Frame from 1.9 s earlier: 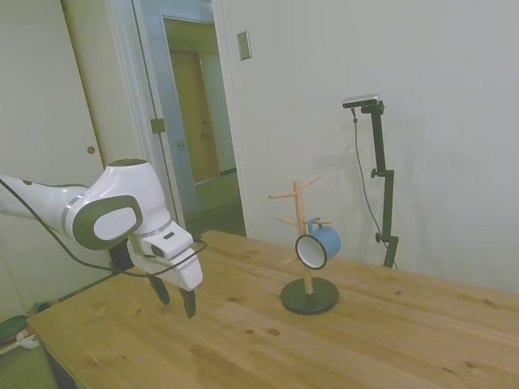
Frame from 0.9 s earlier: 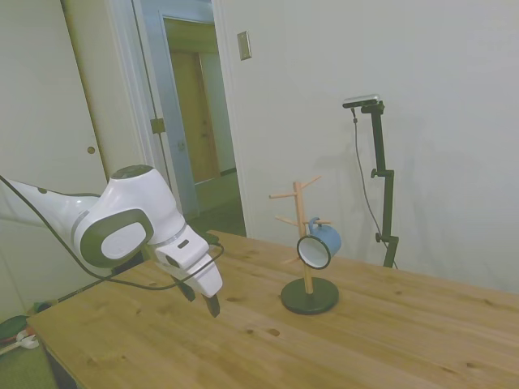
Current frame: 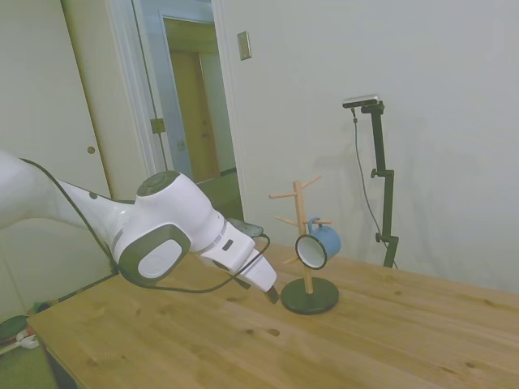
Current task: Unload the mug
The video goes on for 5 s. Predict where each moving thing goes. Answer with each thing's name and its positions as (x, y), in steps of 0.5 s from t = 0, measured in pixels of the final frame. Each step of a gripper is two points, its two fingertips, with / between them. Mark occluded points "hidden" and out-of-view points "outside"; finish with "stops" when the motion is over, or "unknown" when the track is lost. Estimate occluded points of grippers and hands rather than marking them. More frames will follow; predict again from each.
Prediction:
gripper: (274, 299)/(249, 286) (288, 288)/(261, 278) (288, 284)/(261, 273) (297, 277)/(270, 266) (315, 262)/(287, 251) (331, 262)/(303, 252) (341, 254)/(312, 245) (343, 249)/(314, 242) (343, 248)/(314, 241) (336, 246)/(321, 242) (330, 244)/(328, 244)

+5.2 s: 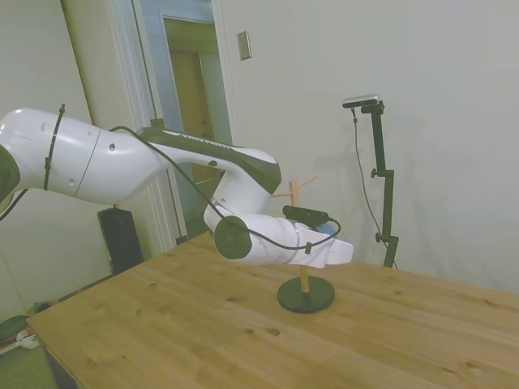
blue mug: (315, 241) (317, 245) (318, 249) hidden hidden hidden (214, 307) (215, 309) (220, 314) (232, 327) (235, 328)
gripper: (330, 244)/(330, 244) (335, 243)/(335, 243) (335, 251)/(335, 251) (313, 263)/(313, 263) (269, 271)/(269, 271) (241, 287)/(241, 287) (236, 310)/(236, 310) (229, 310)/(229, 310) (240, 322)/(240, 322) (250, 334)/(250, 334) (252, 334)/(252, 334)

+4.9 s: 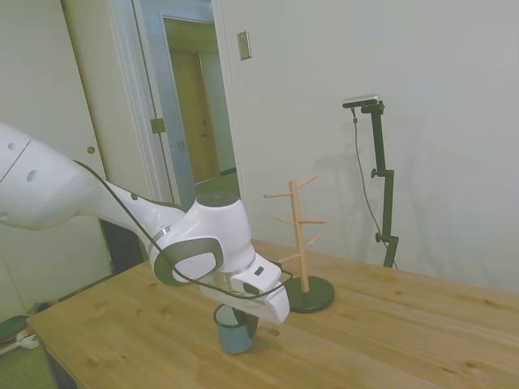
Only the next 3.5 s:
gripper: (252, 334)/(252, 334) (256, 334)/(247, 331) (261, 339)/(240, 330) (267, 341)/(236, 328) (259, 327)/(226, 316) (234, 335)/(196, 326) (220, 348)/(181, 341) (199, 345)/(161, 338)

